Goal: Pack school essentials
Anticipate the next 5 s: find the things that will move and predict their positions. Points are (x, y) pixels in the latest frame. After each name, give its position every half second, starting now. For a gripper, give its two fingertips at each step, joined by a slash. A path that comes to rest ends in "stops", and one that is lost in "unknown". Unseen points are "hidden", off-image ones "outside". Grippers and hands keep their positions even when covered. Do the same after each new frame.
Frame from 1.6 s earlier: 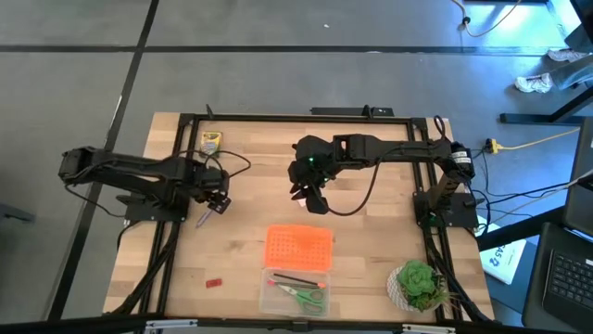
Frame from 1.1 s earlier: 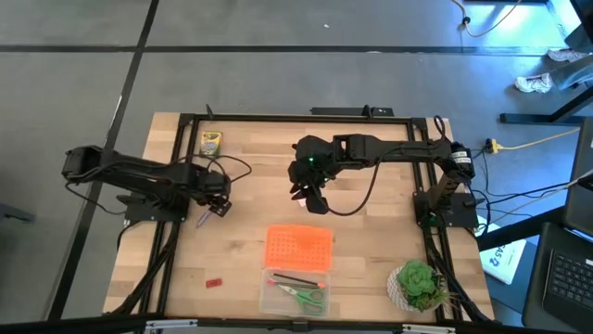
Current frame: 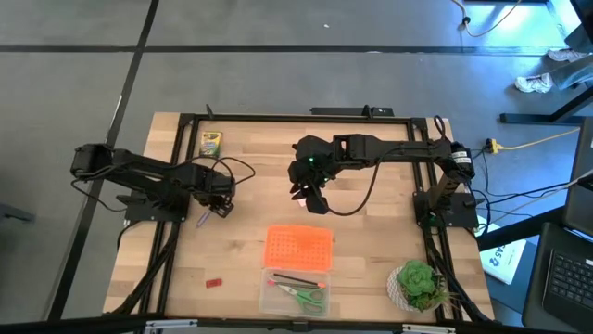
purple-grey marker pen: (209, 212) (209, 211) (211, 211) hidden (249, 215) (256, 221) (261, 230) (257, 239) (254, 242) (253, 242) (251, 239)
clear pencil case with orange lid: (296, 270) (296, 270) (296, 270) (296, 270) (296, 270) (296, 270) (296, 270) (296, 270) (296, 270) (296, 268) (296, 257)
robot's left gripper: (211, 204)/(216, 208) (212, 206)/(214, 208) (214, 206)/(214, 207) (232, 206)/(233, 207) (247, 209)/(248, 211) (267, 216)/(267, 217) (270, 224)/(270, 226) (265, 236)/(265, 238) (263, 237)/(263, 239) (262, 237)/(262, 238) (258, 232)/(258, 234)
robot's right gripper: (292, 199)/(291, 193) (292, 199)/(291, 193) (292, 199)/(291, 193) (294, 205)/(292, 200) (309, 205)/(306, 199) (321, 211)/(318, 205) (329, 216)/(326, 210) (313, 235)/(311, 229) (303, 242)/(301, 237) (300, 235)/(299, 230) (299, 223)/(298, 217)

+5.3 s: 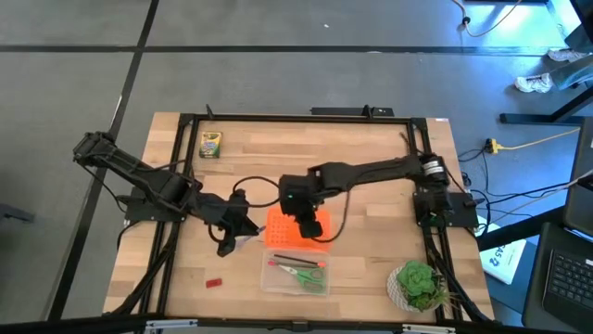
purple-grey marker pen: (249, 238) (263, 241) (277, 252) (286, 260) (290, 261) (293, 262) stops
robot's left gripper: (258, 232)/(258, 234) (274, 237)/(273, 239) (289, 249)/(289, 250) (293, 259)/(292, 260) (292, 257)/(291, 258) (291, 254)/(291, 257) (292, 251)/(291, 255) (291, 250)/(290, 256) (270, 237)/(269, 243) (245, 208)/(246, 213) (246, 170)/(248, 174)
robot's right gripper: (296, 223)/(295, 217) (298, 222)/(298, 215) (302, 218)/(301, 211) (302, 218)/(301, 211) (301, 218)/(301, 211) (301, 219)/(301, 212) (301, 219)/(301, 212) (302, 220)/(301, 213) (311, 221)/(310, 213) (311, 215)/(312, 208) (307, 214)/(308, 207)

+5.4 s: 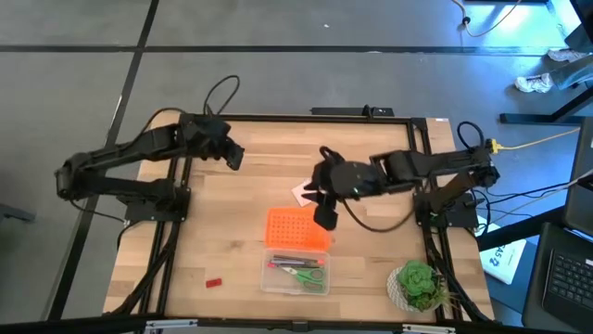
robot's left gripper: (240, 148)/(244, 150) (238, 146)/(241, 149) (238, 144)/(240, 148) (242, 147)/(244, 152) (243, 147)/(245, 151) (252, 154)/(251, 159) (247, 139)/(247, 145) (243, 135)/(244, 140) stops
robot's right gripper: (303, 197)/(305, 190) (293, 180)/(295, 175) (296, 164)/(299, 161) (304, 164)/(311, 158) (304, 164)/(311, 157) (304, 162)/(311, 156) (304, 162)/(311, 156) (304, 162)/(311, 155) (302, 163)/(311, 155) (297, 163)/(312, 147) (291, 182)/(307, 169)

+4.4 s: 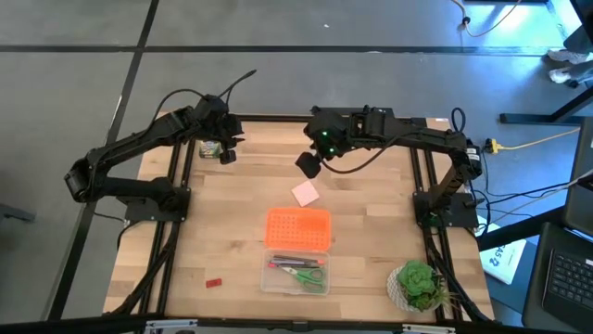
robot's left gripper: (243, 135)/(244, 140) (243, 134)/(244, 140) (243, 134)/(244, 140) (243, 134)/(244, 140) (244, 133)/(245, 138) (250, 150)/(250, 156) (251, 165)/(248, 170) (252, 168)/(248, 173) (252, 168)/(249, 173) (248, 152)/(247, 158) (248, 151)/(247, 156)
robot's right gripper: (296, 164)/(311, 148) (293, 178)/(309, 164) (290, 188)/(307, 175) (296, 197)/(312, 183) stops

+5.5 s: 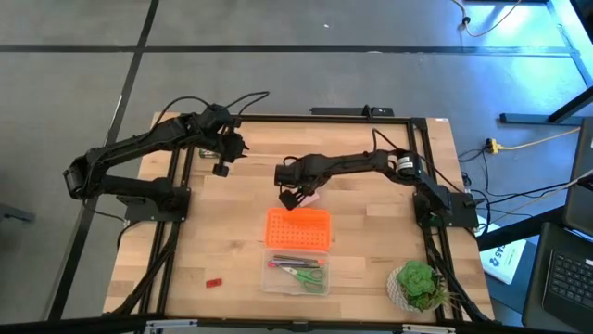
pink sticky note pad: (305, 193) (305, 193) (305, 192) (305, 192) (304, 193) (303, 194) (302, 195) (300, 197) (299, 199) (298, 209) (301, 244)
robot's left gripper: (248, 151)/(247, 156) (248, 151)/(247, 156) (248, 151)/(247, 156) (248, 150)/(247, 156) (248, 150)/(247, 156) (249, 149)/(248, 155) (249, 150)/(248, 155) (249, 150)/(248, 155) (245, 147)/(243, 153) (234, 174)/(231, 180) (232, 191)/(228, 197)
robot's right gripper: (295, 199)/(312, 186) (297, 200)/(314, 187) (297, 200)/(314, 188) (297, 201)/(313, 188) (298, 201)/(313, 188) (293, 200)/(309, 188) (295, 201)/(310, 189) (291, 195)/(305, 181) (287, 192)/(300, 175) (296, 226)/(300, 204) (303, 259)/(305, 234)

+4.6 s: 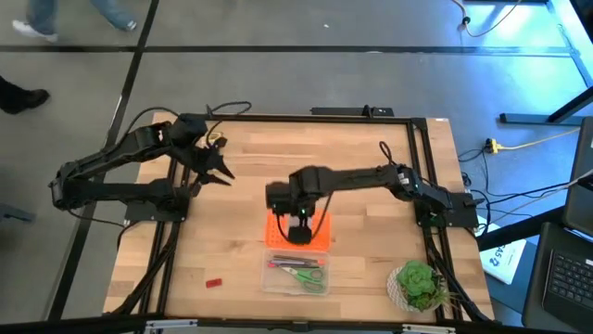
pink sticky note pad: (299, 217) (301, 250) (304, 267) (309, 271) (309, 271) (307, 274) stops
robot's left gripper: (233, 180)/(230, 185) (232, 193)/(228, 199) (231, 199)/(227, 204) (231, 199)/(227, 204) (234, 192)/(230, 197) (236, 179)/(233, 185) (236, 179)/(233, 185) (236, 179)/(233, 185) (236, 179)/(233, 185) (237, 176)/(234, 182) (229, 147)/(232, 152)
robot's right gripper: (298, 234)/(301, 211) (300, 264)/(302, 239) (305, 279)/(307, 255) (311, 281)/(313, 257) (310, 281)/(312, 258) (309, 286)/(310, 263) (307, 285)/(310, 262) (309, 289)/(312, 265) (298, 275)/(302, 249) (284, 236)/(288, 209) (282, 210)/(286, 183)

